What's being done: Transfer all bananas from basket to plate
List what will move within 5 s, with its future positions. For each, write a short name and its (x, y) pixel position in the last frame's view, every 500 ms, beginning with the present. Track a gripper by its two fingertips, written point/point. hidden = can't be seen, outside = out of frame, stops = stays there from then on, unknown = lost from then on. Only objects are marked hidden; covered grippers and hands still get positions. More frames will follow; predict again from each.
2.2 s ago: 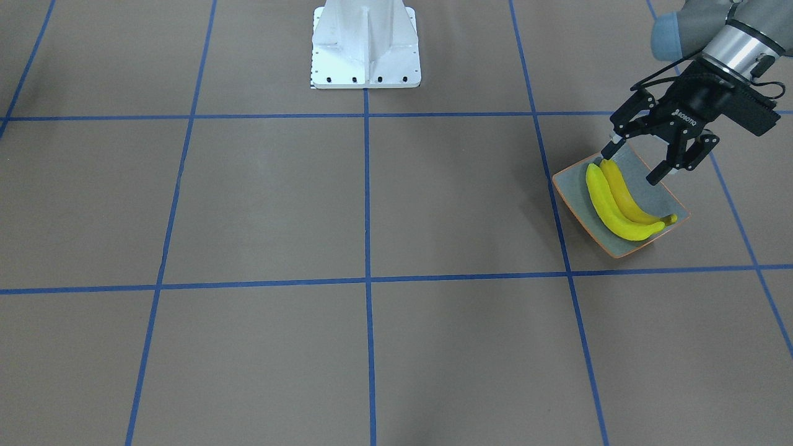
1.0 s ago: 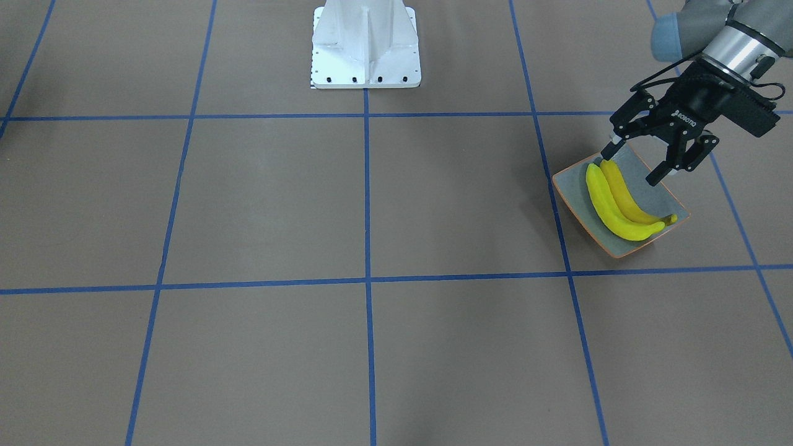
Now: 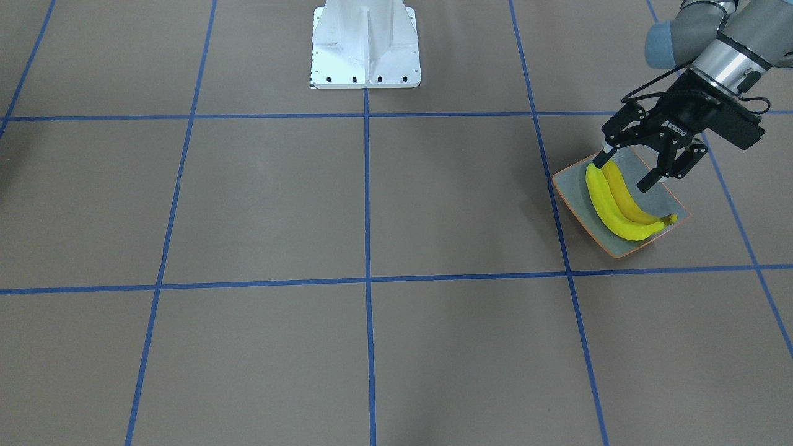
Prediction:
yellow banana: hidden hidden hidden hidden (293, 188) (337, 167) (381, 146) (397, 148) (423, 153) (489, 166) (533, 180)
robot's left gripper: (636, 191)/(595, 169) (612, 196)/(571, 171) (503, 177)/(465, 145) (431, 148)/(395, 108) (414, 134)/(381, 90) (411, 129)/(378, 84) (408, 127)/(378, 87) (395, 119)/(383, 102) (421, 128)/(408, 113) (494, 148)/(481, 138) (562, 170)/(548, 162)
robot's right gripper: outside outside (15, 246)/outside (181, 217)/(163, 219) (311, 173)/(291, 179) (372, 143)/(351, 152) (394, 124)/(374, 134) (399, 116)/(371, 131) (385, 100)/(336, 129) (301, 164)/(251, 179) (188, 214)/(132, 221)

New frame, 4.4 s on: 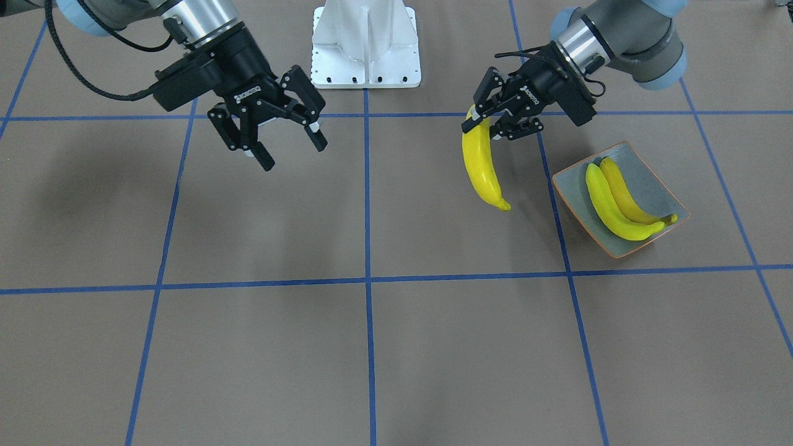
yellow banana: (480, 164) (523, 177) (567, 191) (611, 204) stops
robot's left gripper: (477, 143)/(465, 132) (549, 165)/(536, 156) (596, 187)/(580, 182) (624, 196)/(594, 187) (623, 186)/(578, 169) (605, 181)/(561, 160) stops
robot's right gripper: (321, 150)/(272, 169) (214, 206)/(159, 213) (91, 229)/(27, 235) (11, 231)/outside outside outside outside outside outside outside outside

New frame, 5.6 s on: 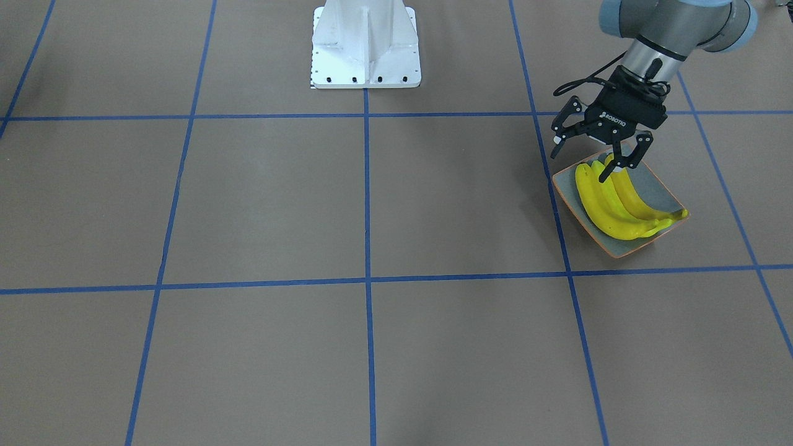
curved yellow banana: hidden hidden hidden hidden (0, 225) (106, 196) (226, 162) (277, 141) (296, 125) (311, 112) (321, 101)
robot's left gripper: (599, 180)/(554, 158) (599, 181)/(554, 159) (595, 182)/(550, 160) (559, 193)/(515, 169) (475, 171)/(432, 141) (406, 130)/(364, 92) (392, 120)/(350, 77) (388, 118)/(348, 74) (371, 99)/(334, 52) (359, 86)/(325, 40) (352, 79)/(322, 36)
robot's right gripper: outside outside outside outside outside (120, 217)/(98, 224) (259, 151)/(238, 162) (305, 102)/(285, 117) (319, 97)/(301, 115) (327, 90)/(311, 109) (341, 78)/(325, 98)

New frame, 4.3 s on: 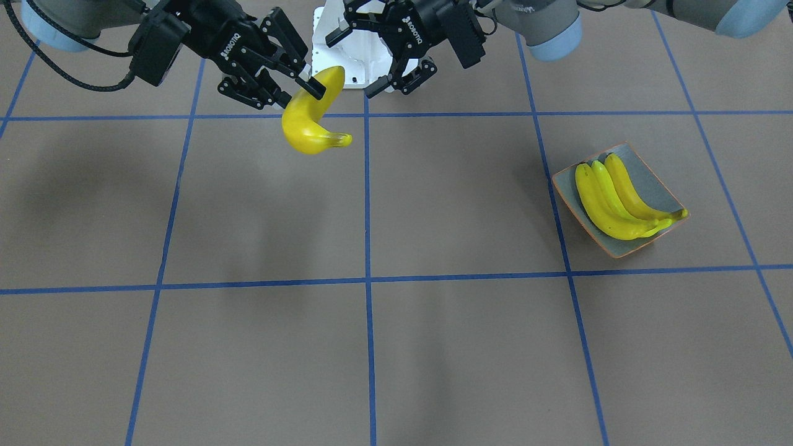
curved yellow banana: (306, 118) (316, 107) (327, 96) (337, 84) (374, 103) (411, 123) (453, 143) (507, 168) (552, 185) (576, 188) (594, 193)
robot's left gripper: (364, 92)/(328, 44) (354, 82)/(323, 38) (349, 75)/(322, 35) (341, 68)/(327, 46) (346, 71)/(332, 52) (382, 90)/(369, 74) (453, 122)/(441, 112) (507, 143)/(496, 140) (536, 158)/(525, 159) (562, 159)/(551, 161) (569, 167)/(557, 170)
robot's right gripper: (324, 94)/(307, 112) (333, 84)/(317, 103) (346, 69)/(331, 91) (348, 60)/(334, 83) (349, 38)/(320, 87) (316, 60)/(283, 110) (245, 145)/(203, 173) (140, 205)/(88, 222) (28, 226)/outside (12, 228)/outside (7, 229)/outside

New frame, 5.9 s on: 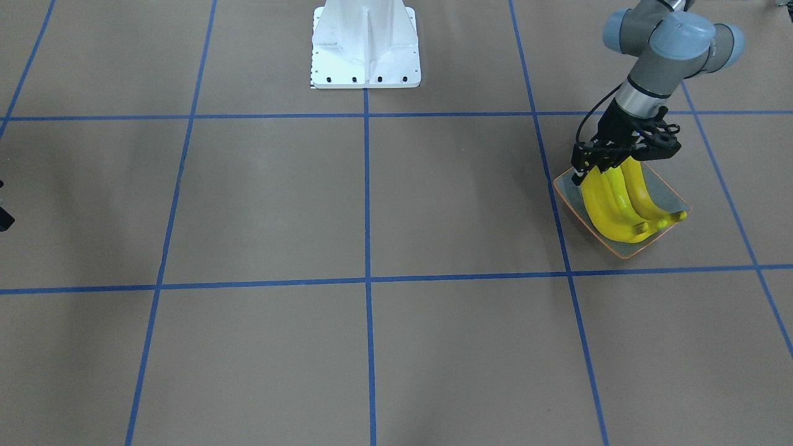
curved yellow banana: (611, 207) (625, 200) (640, 193) (650, 188) stops
robot's left gripper: (589, 182)/(576, 184) (605, 181)/(578, 182) (625, 172)/(590, 171) (694, 178)/(648, 170) outside/(761, 148) outside outside outside outside outside outside
robot's right gripper: (4, 230)/outside (3, 230)/outside outside outside outside outside outside outside outside outside outside

